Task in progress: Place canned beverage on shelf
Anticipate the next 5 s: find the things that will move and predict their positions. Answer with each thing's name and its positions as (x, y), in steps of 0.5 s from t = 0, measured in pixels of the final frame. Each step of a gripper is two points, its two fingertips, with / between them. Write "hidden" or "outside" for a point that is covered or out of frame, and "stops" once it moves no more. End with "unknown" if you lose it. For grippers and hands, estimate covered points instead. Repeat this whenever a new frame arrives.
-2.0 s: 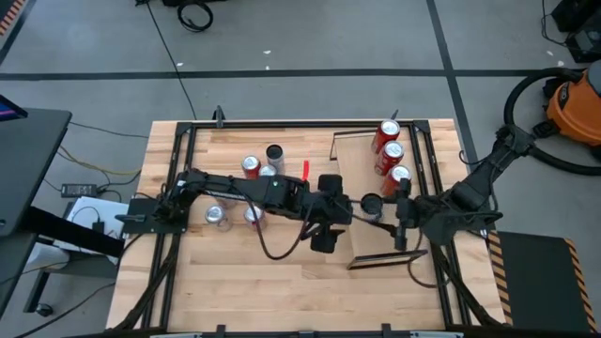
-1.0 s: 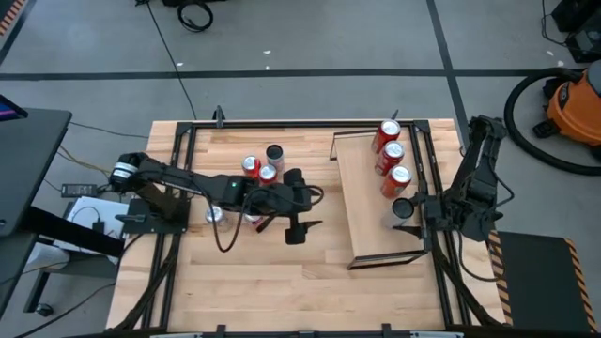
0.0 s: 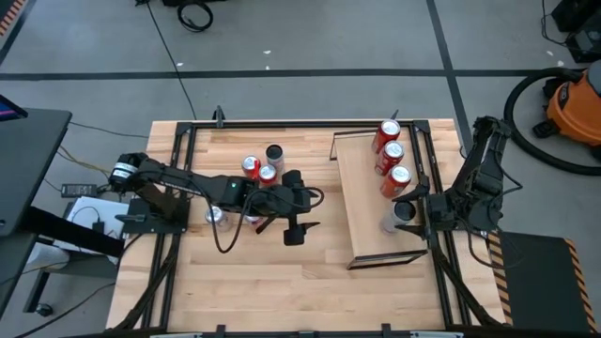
silver can with black top: (398, 217) (398, 217) (398, 217) (399, 215) (400, 211) (401, 205) (400, 202) stops
robot's left gripper: (318, 197)/(320, 223) (321, 200)/(324, 225) (316, 209)/(318, 234) (313, 214)/(314, 238) (312, 214)/(313, 238) (312, 214)/(312, 238) (308, 215)/(307, 240) stops
robot's right gripper: (395, 227)/(392, 201) (393, 217)/(393, 189) (384, 225)/(381, 198) (386, 226)/(384, 201) (392, 221)/(390, 202) (392, 220)/(390, 201) (391, 216)/(389, 197) (393, 214)/(390, 196) (393, 207)/(392, 188) (393, 207)/(391, 184) (386, 200)/(385, 177)

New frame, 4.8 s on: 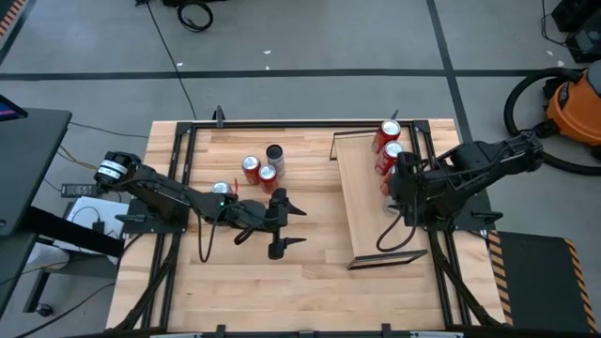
robot's left gripper: (307, 216)/(307, 240) (308, 193)/(312, 216) (309, 185)/(310, 208) (302, 183)/(302, 206) (287, 177)/(290, 199) (271, 145)/(279, 165) (278, 131)/(285, 148) (281, 135)/(286, 153) (277, 137)/(283, 154) (278, 141)/(283, 158) (275, 144)/(280, 162)
robot's right gripper: (388, 206)/(386, 183) (393, 178)/(397, 155) (382, 167)/(387, 146) (362, 157)/(368, 136) (346, 151)/(352, 129) (349, 156)/(354, 134) (350, 159)/(354, 137) stops

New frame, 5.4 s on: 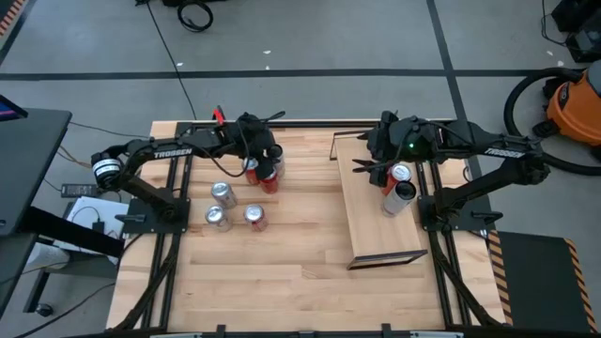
silver can with black top: (275, 161) (297, 172) (320, 182) (343, 190) (357, 197) (361, 201) (361, 201) (360, 202) (358, 202) (360, 197) (361, 191)
robot's left gripper: (276, 147)/(279, 160) (288, 148)/(294, 161) (317, 169)/(322, 184) (342, 174)/(350, 190) (357, 183)/(366, 198) (359, 185)/(367, 200) (359, 184)/(366, 202) (360, 184)/(366, 202) (358, 185)/(363, 204) (360, 181)/(366, 198) (360, 172)/(365, 189)
robot's right gripper: (353, 161)/(357, 139) (354, 165)/(359, 144) (360, 159)/(365, 137) (368, 151)/(374, 128) (376, 151)/(381, 128) (377, 155)/(380, 131) (377, 155)/(380, 131) (377, 155)/(380, 131) (377, 155)/(380, 131) (376, 153)/(380, 130) (375, 149)/(379, 124)

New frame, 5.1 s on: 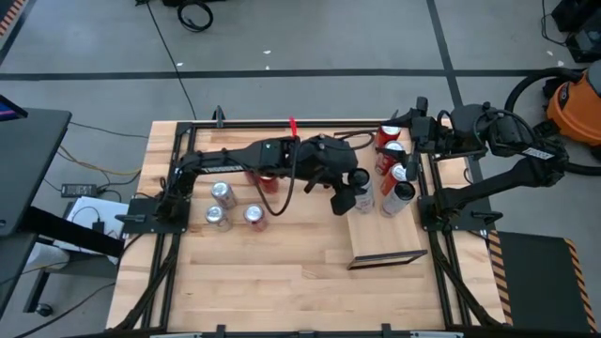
silver can with black top: (361, 191) (357, 191) (356, 200) (359, 203) (360, 203) stops
robot's left gripper: (360, 171)/(365, 188) (354, 169)/(358, 186) (356, 186)/(360, 204) (362, 184)/(366, 202) (362, 186)/(365, 204) (362, 185)/(364, 205) (363, 186)/(365, 208) (364, 190)/(364, 213) (371, 190)/(370, 213) (357, 189)/(357, 214) (338, 179)/(341, 200)
robot's right gripper: (375, 148)/(379, 124) (380, 141)/(385, 116) (379, 149)/(383, 125) (383, 157)/(385, 133) (383, 158)/(385, 134) (383, 158)/(385, 134) (383, 158)/(385, 134) (383, 158)/(385, 134) (383, 159)/(385, 135) (384, 162)/(385, 138) (375, 194)/(371, 169)

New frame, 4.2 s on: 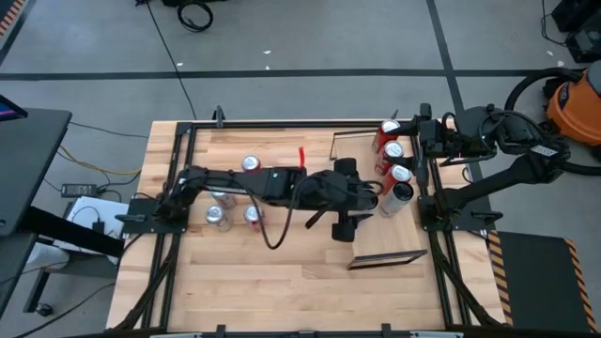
robot's left gripper: (372, 187)/(372, 212) (343, 187)/(345, 209) (336, 184)/(338, 204) (334, 181)/(336, 200) (339, 174)/(344, 193) (343, 176)/(349, 194) (347, 177)/(353, 196) (347, 182)/(352, 201) (346, 184)/(351, 204) (346, 189)/(351, 208) (348, 190)/(352, 209)
robot's right gripper: (383, 159)/(385, 135) (377, 179)/(376, 155) (377, 200)/(374, 176) (383, 210)/(379, 186) (379, 213)/(376, 190) (377, 210)/(374, 187) (376, 205)/(374, 182) (377, 201)/(376, 177) (377, 197)/(377, 174) stops

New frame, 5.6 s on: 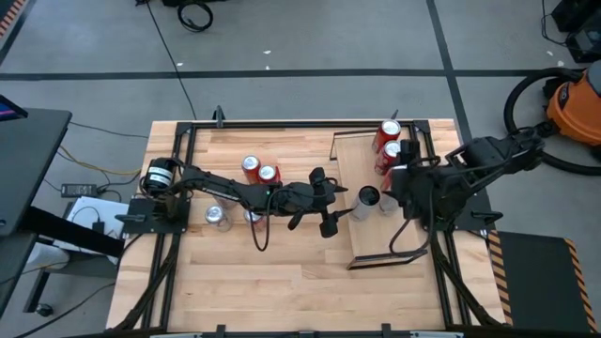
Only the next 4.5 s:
robot's left gripper: (348, 190)/(353, 208) (348, 190)/(353, 208) (348, 190)/(353, 208) (348, 190)/(353, 208) (348, 190)/(353, 209) (349, 190)/(354, 208) (335, 189)/(338, 208) (317, 191)/(317, 206) (293, 188)/(295, 203) (292, 189)/(293, 203)
robot's right gripper: (382, 191)/(382, 168) (388, 198)/(386, 175) (395, 201)/(393, 180) (396, 203)/(394, 182) (391, 202)/(389, 180) (388, 200)/(385, 177) (376, 189)/(375, 164) (352, 161)/(356, 135) (323, 153)/(328, 129) (322, 154)/(326, 130)

